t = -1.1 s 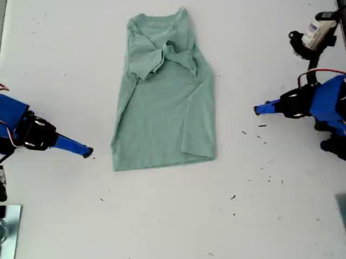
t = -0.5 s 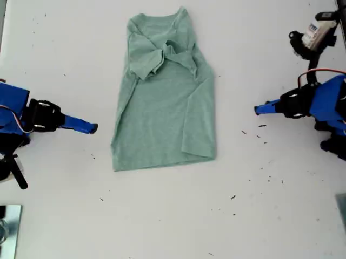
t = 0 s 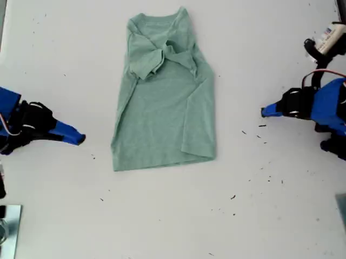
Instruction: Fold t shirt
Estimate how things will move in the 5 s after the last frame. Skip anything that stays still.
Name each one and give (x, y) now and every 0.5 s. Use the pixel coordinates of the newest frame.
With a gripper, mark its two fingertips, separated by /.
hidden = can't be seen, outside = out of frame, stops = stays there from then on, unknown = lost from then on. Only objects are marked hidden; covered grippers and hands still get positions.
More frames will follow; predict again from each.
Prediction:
robot's left gripper: (80, 141)/(80, 141) (85, 145)/(85, 145) (99, 144)/(121, 147) (109, 145)/(128, 147) (117, 147)/(118, 147) (106, 140)/(107, 140) (128, 136)/(128, 136) (163, 130)/(167, 130) (153, 135)/(166, 137) (91, 144)/(91, 144) (86, 150)/(86, 150)
robot's right gripper: (267, 112)/(265, 112) (268, 111)/(266, 111) (267, 114)/(266, 114) (266, 119)/(265, 119) (266, 120)/(265, 120) (266, 121)/(265, 121) (266, 122)/(265, 122) (266, 125)/(264, 125) stops

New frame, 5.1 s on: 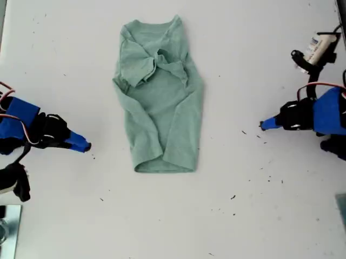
green t-shirt: (160, 94) (160, 94) (160, 94) (160, 95) (159, 97) (159, 99) (154, 136) (153, 117) (154, 103) stops
robot's left gripper: (87, 150)/(87, 150) (85, 148)/(85, 148) (117, 162)/(118, 162) (131, 162)/(154, 168) (136, 156)/(157, 161) (142, 162)/(143, 162) (146, 207)/(147, 207) (157, 124)/(158, 125) (120, 59)/(132, 54) (92, 106)/(94, 103) (92, 136)/(95, 136)
robot's right gripper: (266, 125)/(265, 125) (272, 127)/(270, 127) (229, 141)/(226, 142) (212, 145)/(190, 154) (202, 146)/(181, 154) (199, 153)/(198, 153) (199, 182)/(198, 183) (175, 100)/(174, 100) (185, 50)/(170, 51) (255, 86)/(247, 86) (264, 116)/(258, 116)

